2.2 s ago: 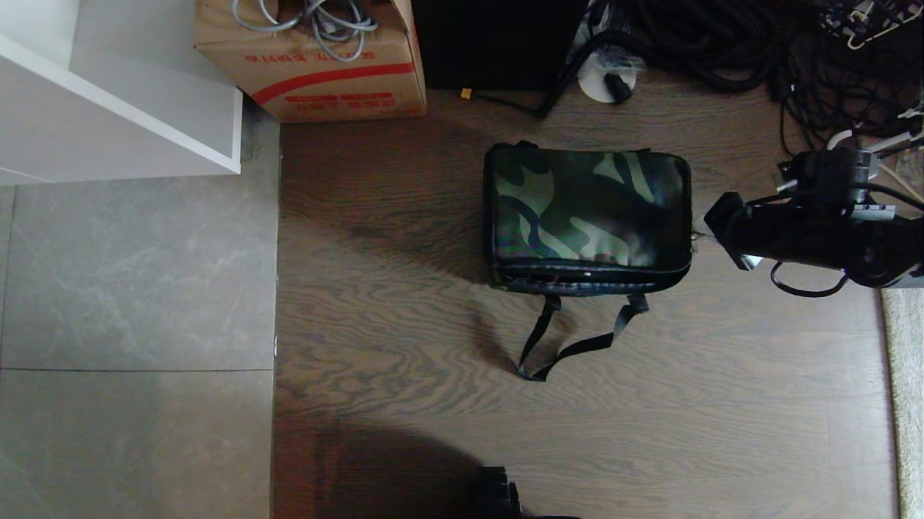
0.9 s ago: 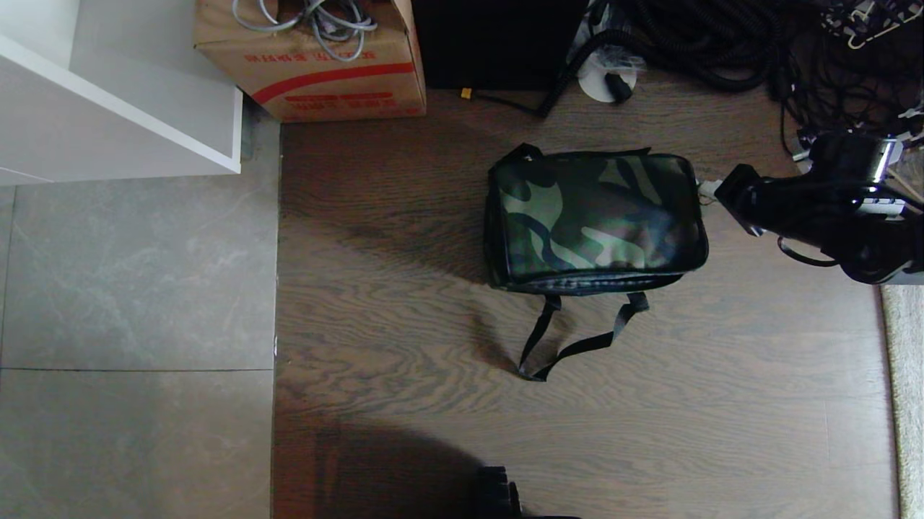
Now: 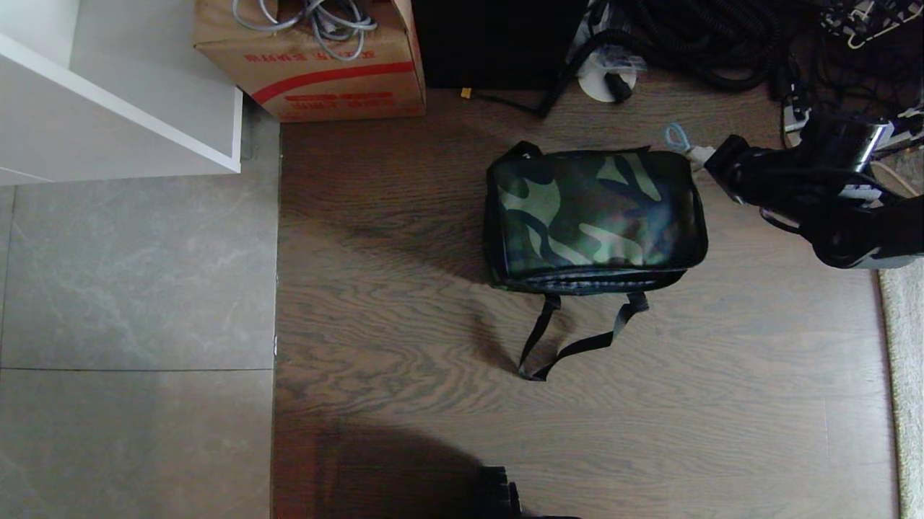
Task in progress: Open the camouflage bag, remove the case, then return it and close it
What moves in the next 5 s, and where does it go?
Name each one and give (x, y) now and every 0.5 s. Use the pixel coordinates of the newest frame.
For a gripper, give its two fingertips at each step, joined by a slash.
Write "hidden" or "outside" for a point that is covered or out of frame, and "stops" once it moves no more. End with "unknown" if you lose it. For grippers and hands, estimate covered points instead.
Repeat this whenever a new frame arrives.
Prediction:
right gripper: (686, 150)/(684, 154) (687, 136)/(685, 141) (683, 128)/(679, 136) (690, 171)/(705, 197) (680, 213)/(700, 248) (661, 232)/(683, 275) (654, 237)/(676, 282) (650, 237)/(672, 283) (652, 222)/(674, 270) (659, 204)/(678, 254) (665, 195)/(685, 245)

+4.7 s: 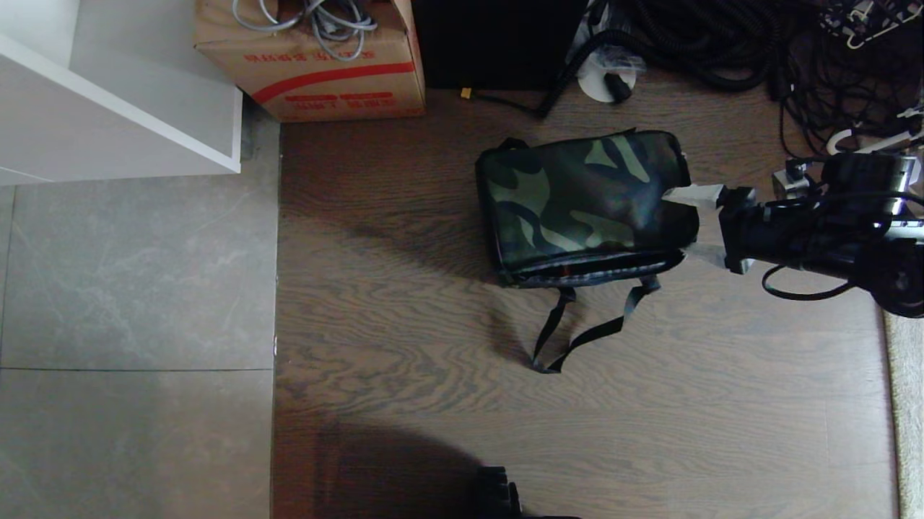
right gripper: (661, 198)/(680, 249) (667, 198)/(688, 241) (673, 201)/(686, 219) (682, 169)/(687, 188) (693, 114)/(694, 154) (698, 94)/(696, 148) (686, 126)/(691, 186) (671, 160)/(693, 219) (670, 168)/(685, 202) (679, 144)/(682, 155) (700, 74)/(696, 99)

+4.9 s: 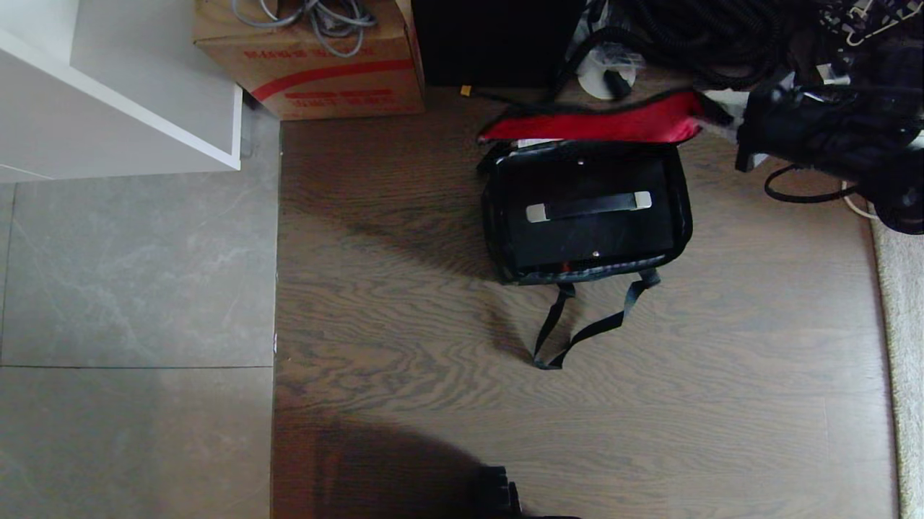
right gripper: (693, 92)/(690, 111) (718, 23)/(711, 66) (712, 19)/(707, 76) (694, 104)/(702, 159) (675, 170)/(694, 223) (655, 191)/(674, 244) (647, 181)/(662, 239) (658, 146)/(667, 214) (669, 127)/(679, 197) (664, 147)/(678, 184) (666, 153)/(673, 161)

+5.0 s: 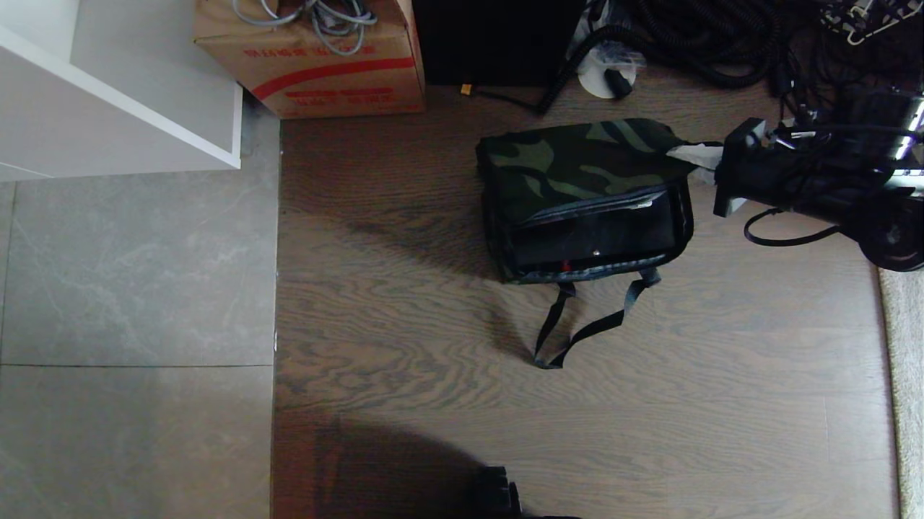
camouflage bag: (586, 200) (586, 199) (586, 198) (586, 198) (586, 198) (586, 196) (587, 178) (588, 160) (589, 149) stops
right gripper: (666, 153)/(673, 161) (670, 141)/(674, 149) (670, 139)/(674, 147) (671, 125)/(675, 145) (673, 106)/(677, 143) (674, 86)/(678, 140) (676, 56)/(675, 114) (678, 25)/(672, 89) (675, 16)/(668, 83) (666, 39)/(664, 106) (663, 62)/(662, 130)

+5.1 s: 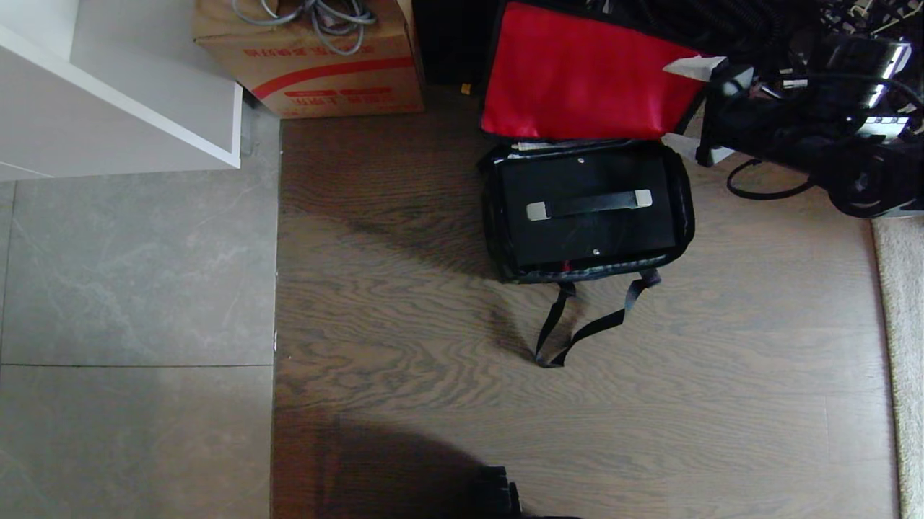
camouflage bag: (589, 151) (589, 151) (589, 150) (588, 148) (586, 164) (585, 186) (584, 186) (584, 186) (564, 198) (547, 207) (544, 206)
black case with handle: (588, 211) (588, 211) (588, 211) (588, 211) (588, 211) (588, 211) (587, 211) (585, 211) (562, 218) (542, 224) (540, 225)
right gripper: (663, 68)/(661, 137) (663, 77)/(661, 146) (657, 74)/(658, 141) (657, 59)/(659, 125) (657, 69)/(661, 131) (669, 94)/(675, 155) (678, 114)/(687, 174) (651, 154)/(668, 208) (618, 187)/(643, 238) (614, 204)/(640, 253) (654, 219)/(671, 257)

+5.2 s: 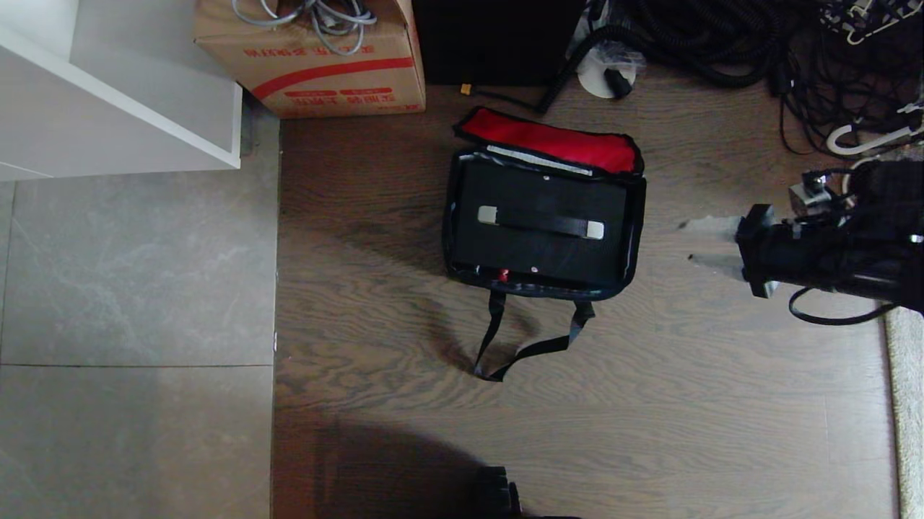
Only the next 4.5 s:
camouflage bag: (544, 206) (544, 206) (544, 206) (544, 206) (544, 206) (544, 206) (544, 206) (544, 206) (541, 215) (537, 228)
black case with handle: (540, 225) (540, 225) (540, 225) (540, 225) (540, 225) (540, 225) (540, 225) (540, 225) (537, 231) (533, 242)
right gripper: (679, 226)/(689, 257) (771, 319)/(772, 324) outside outside outside outside outside outside outside outside

